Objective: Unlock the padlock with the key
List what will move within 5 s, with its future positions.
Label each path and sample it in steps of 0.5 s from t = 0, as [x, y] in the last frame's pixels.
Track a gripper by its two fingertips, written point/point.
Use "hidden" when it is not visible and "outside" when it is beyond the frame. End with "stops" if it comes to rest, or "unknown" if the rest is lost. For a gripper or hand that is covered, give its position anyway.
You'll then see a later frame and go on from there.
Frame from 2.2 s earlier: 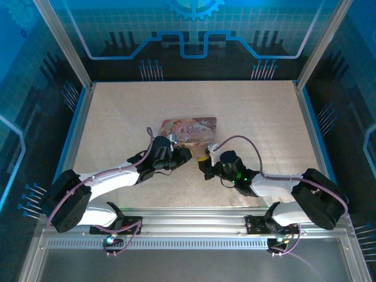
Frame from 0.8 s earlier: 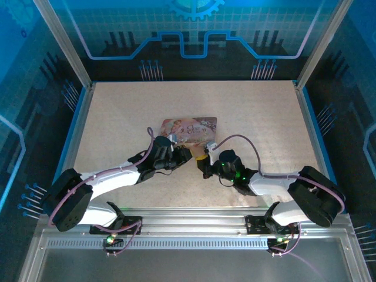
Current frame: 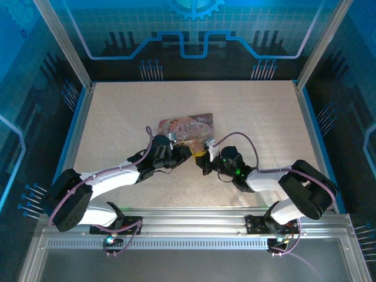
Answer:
small silver key: [193, 155] [193, 155] [192, 158] [191, 161] [189, 163] [189, 164] [189, 164] [189, 164] [189, 162] [189, 161] [191, 160]
robot's left gripper: [190, 155]/[192, 153] [190, 155]/[192, 153] [188, 160]/[191, 158] [186, 163]/[192, 158] [182, 163]/[188, 158] [183, 162]/[188, 158] [184, 161]/[189, 156] [182, 161]/[188, 156] [184, 159]/[190, 154] [186, 158]/[190, 154] [187, 156]/[188, 155]
robot's right gripper: [194, 155]/[194, 155] [193, 156]/[193, 156] [192, 161]/[192, 161] [191, 165]/[191, 165] [190, 166]/[190, 166] [188, 167]/[188, 167] [189, 166]/[189, 166] [189, 166]/[189, 166] [188, 165]/[188, 165] stops

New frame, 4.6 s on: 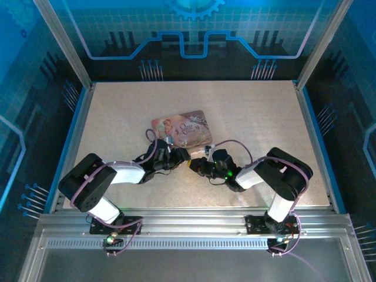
robot's right gripper: [188, 164]/[188, 164] [188, 162]/[191, 164] [198, 158]/[208, 155] [196, 172]/[206, 157] [195, 170]/[200, 157] [191, 163]/[194, 158] [193, 159]/[193, 159] stops

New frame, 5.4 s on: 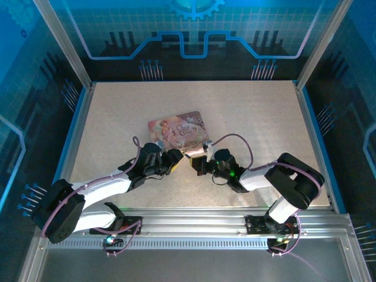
small silver key: [190, 159] [189, 160] [183, 161] [177, 161] [176, 161] [178, 159] [183, 159] stops
robot's left gripper: [177, 163]/[183, 156] [174, 164]/[180, 157] [164, 161]/[172, 153] [146, 152]/[157, 142] [145, 155]/[157, 146] [152, 150]/[161, 144] [157, 154]/[165, 149] [157, 158]/[165, 152] stops
robot's right gripper: [191, 159]/[191, 159] [190, 162]/[190, 162] [189, 164]/[192, 166] [192, 162]/[199, 163] [189, 159]/[200, 158] [185, 156]/[197, 155] [185, 151]/[197, 149] [190, 152]/[200, 149] [189, 155]/[196, 153] [187, 153]/[191, 151] [188, 153]/[189, 153]

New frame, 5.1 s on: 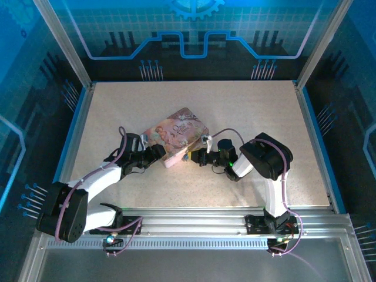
small blue padlock: [187, 155] [188, 155] [190, 155] [191, 153] [196, 151] [201, 149] [207, 152] [215, 161] [223, 171] [227, 179] [225, 181]
small silver key: [184, 160] [186, 160] [188, 160] [189, 158] [193, 156] [198, 154] [204, 155] [212, 161] [221, 168] [224, 173] [220, 175]
robot's left gripper: [157, 158]/[165, 153] [157, 158]/[165, 152] [157, 159]/[166, 153] [157, 158]/[166, 152] [157, 159]/[166, 152] [152, 160]/[163, 152] [146, 153]/[159, 145] [144, 157]/[158, 148] [144, 157]/[157, 149] stops
robot's right gripper: [188, 153]/[189, 153] [190, 153]/[191, 153] [193, 152]/[193, 152] [194, 151]/[194, 151] [197, 146]/[197, 146] [204, 143]/[204, 143] [211, 146]/[211, 146] [220, 157]/[220, 157] [230, 165]/[230, 165] [227, 173]/[228, 173] [222, 175]/[224, 175]

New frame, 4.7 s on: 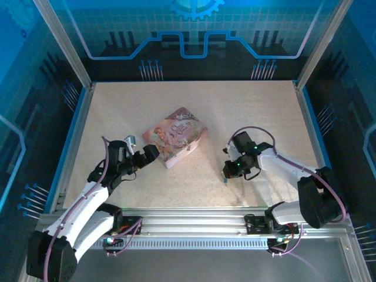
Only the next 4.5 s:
robot's left gripper: [144, 159]/[158, 150] [144, 160]/[157, 151] [140, 156]/[154, 147] [122, 143]/[139, 134] [108, 133]/[128, 125] [101, 133]/[121, 125] [106, 128]/[126, 124] [111, 130]/[131, 127] [120, 133]/[138, 131] [121, 131]/[140, 130]
robot's right gripper: [225, 175]/[226, 175] [220, 175]/[224, 174] [224, 161]/[232, 159] [239, 146]/[251, 144] [248, 140]/[269, 139] [249, 138]/[270, 137] [246, 132]/[266, 130] [242, 132]/[261, 129] stops

